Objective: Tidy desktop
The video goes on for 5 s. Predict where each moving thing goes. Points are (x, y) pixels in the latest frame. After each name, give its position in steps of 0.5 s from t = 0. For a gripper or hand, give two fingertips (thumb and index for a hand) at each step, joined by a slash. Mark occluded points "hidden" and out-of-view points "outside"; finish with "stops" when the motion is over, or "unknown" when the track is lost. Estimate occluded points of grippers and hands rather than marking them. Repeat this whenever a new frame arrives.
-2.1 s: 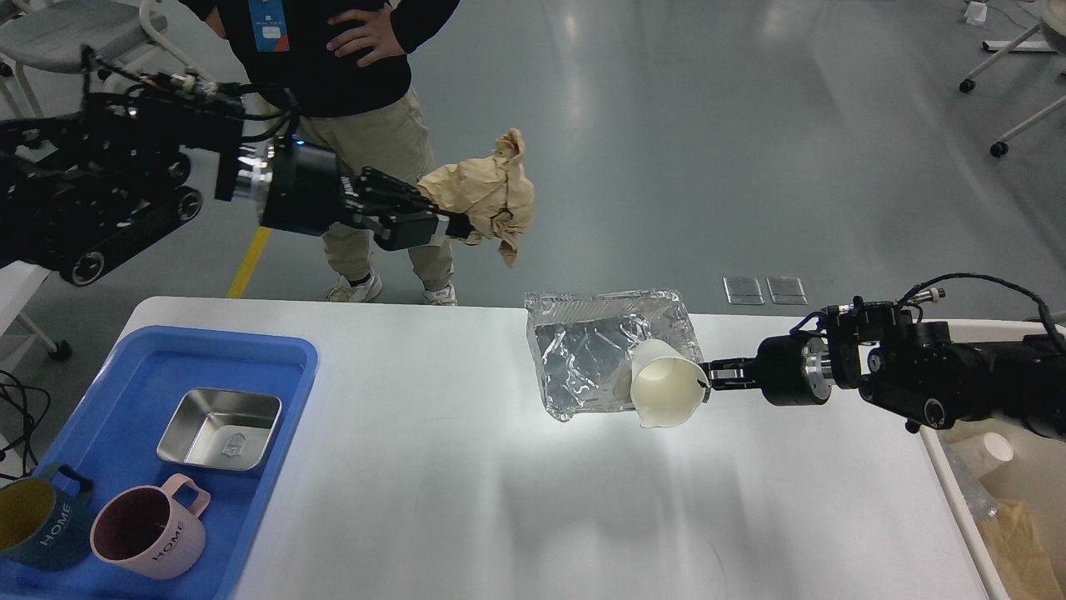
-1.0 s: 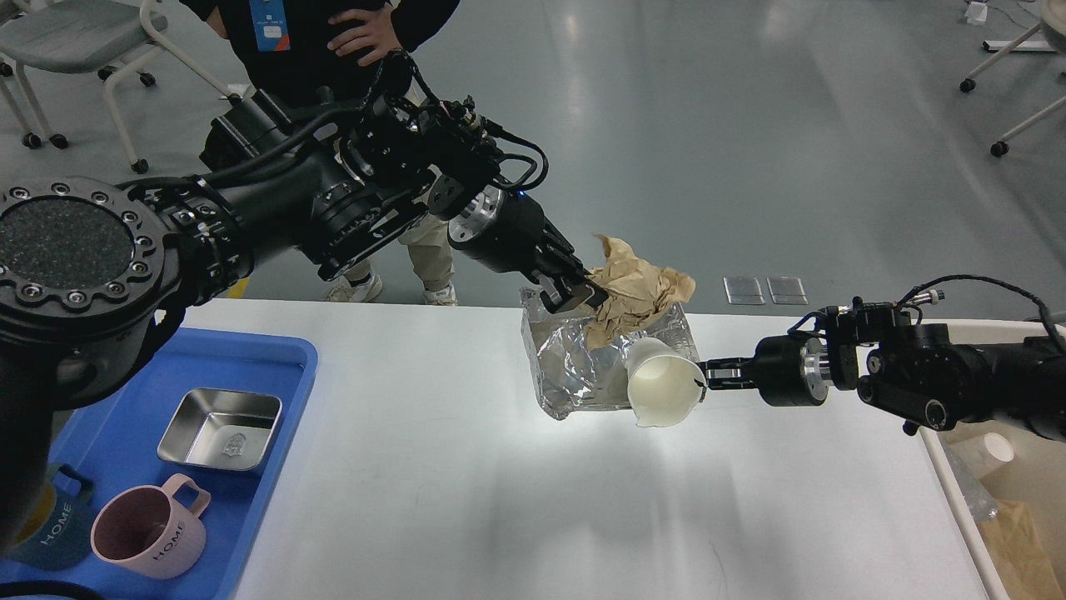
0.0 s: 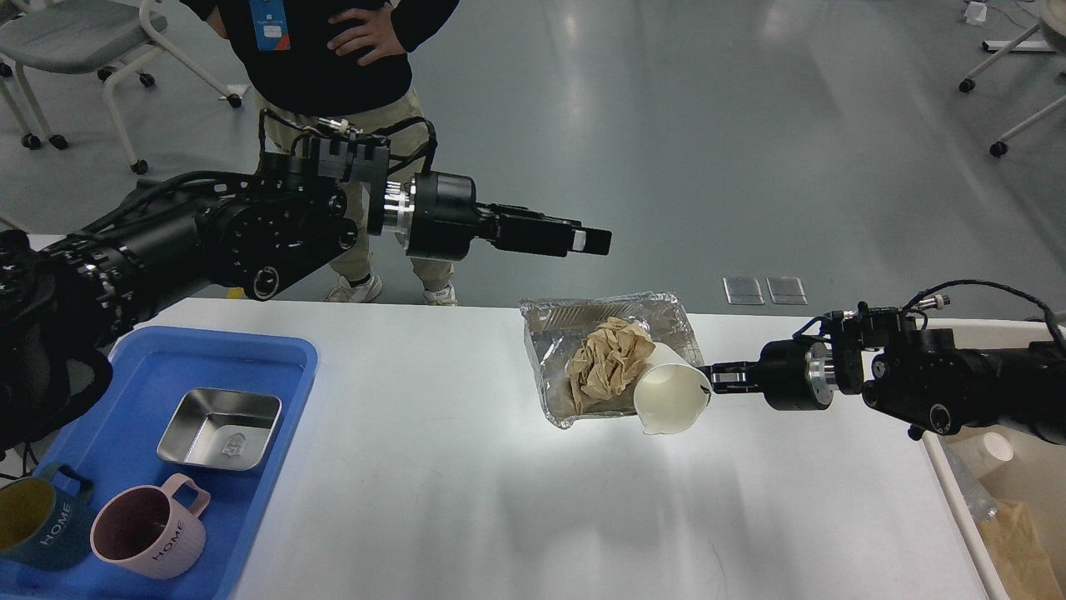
crumpled brown paper: (608, 362) (608, 362) (608, 364) (610, 365) (608, 363) (648, 334) (801, 304) (975, 318) (1032, 362) hidden (953, 450)
aluminium foil tray: (608, 357) (608, 357) (610, 359) (610, 360) (611, 358) (652, 326) (809, 293) (972, 304) (1029, 344) (952, 424) (946, 440)
white paper cup: (670, 392) (670, 392) (671, 394) (671, 395) (670, 393) (706, 370) (855, 347) (1005, 366) (1052, 416) (981, 457) (981, 457)
hand on the left: (223, 23)/(228, 38) (225, 23)/(230, 38) (225, 23)/(230, 38) (225, 23)/(230, 38) (225, 23)/(230, 38) (225, 23)/(230, 38) (221, 23)/(226, 40) (217, 25)/(225, 43) (5, 27)/(7, 56) (0, 14)/(0, 47) (0, 10)/(0, 33)
hand on the right: (328, 20)/(327, 47) (331, 18)/(330, 45) (331, 18)/(330, 43) (331, 17)/(331, 42) (330, 18)/(328, 43) (331, 18)/(331, 43) (329, 20)/(327, 45) (329, 23)/(328, 48) (458, 10)/(460, 69) (497, 44)/(482, 102) (479, 26)/(454, 72)
robot's left gripper: (613, 235)/(583, 225) (479, 182)/(468, 195) (336, 138)/(344, 164) (168, 132)/(196, 171) (82, 171)/(131, 215) (72, 214)/(125, 258) (71, 227)/(121, 271) (72, 227)/(122, 271) (73, 235)/(123, 278) (72, 242)/(123, 285) (72, 244)/(122, 287)
robot's right gripper: (666, 380)/(666, 380) (666, 380)/(666, 380) (668, 382)/(668, 382) (667, 382)/(667, 382) (667, 383)/(667, 383) (703, 366)/(703, 366) (836, 343)/(836, 343) (1037, 388)/(1037, 388) outside outside (1056, 433)/outside

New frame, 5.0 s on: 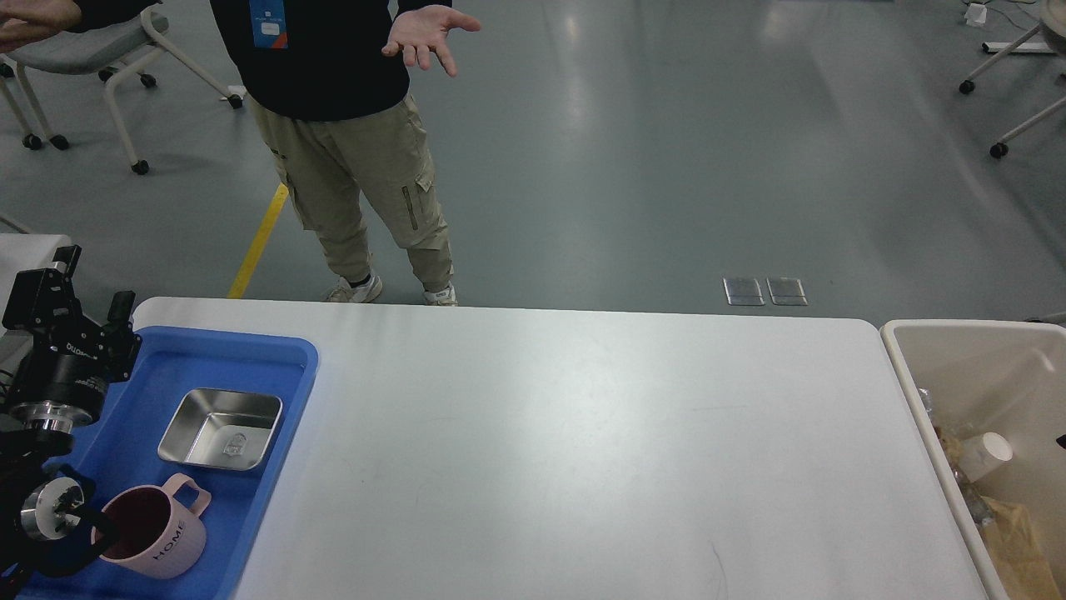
hand on the left: (0, 10)/(0, 33) (0, 5)/(0, 33) (0, 3)/(0, 33) (0, 6)/(0, 44) (0, 2)/(0, 35) (0, 12)/(0, 51) (0, 13)/(0, 53) (217, 116)/(204, 135) (266, 135)/(259, 148) stops
hand on the right: (480, 27)/(455, 73) (465, 16)/(443, 52) (465, 23)/(440, 61) (460, 26)/(435, 68) (452, 28)/(426, 68) (456, 34)/(431, 77) (462, 41)/(436, 83) (423, 120)/(426, 138) (404, 146)/(413, 161) (394, 150)/(406, 162) (393, 149)/(405, 160)
robot's left gripper: (72, 245)/(123, 287) (70, 242)/(121, 285) (66, 240)/(117, 283) (78, 236)/(133, 278) (129, 205)/(186, 248) (171, 192)/(217, 241) (182, 203)/(220, 256) (189, 197)/(226, 249) (168, 180)/(217, 230) (134, 171)/(190, 219) (104, 194)/(169, 238)
robot's right gripper: (1059, 434)/outside (1016, 354)/(1022, 408) (923, 243)/(902, 296) (808, 173)/(764, 221) (752, 186)/(705, 233) (724, 218)/(692, 270) (739, 205)/(707, 261) (782, 197)/(745, 254) (794, 188)/(754, 242) (813, 196)/(769, 245) (838, 208)/(787, 254)

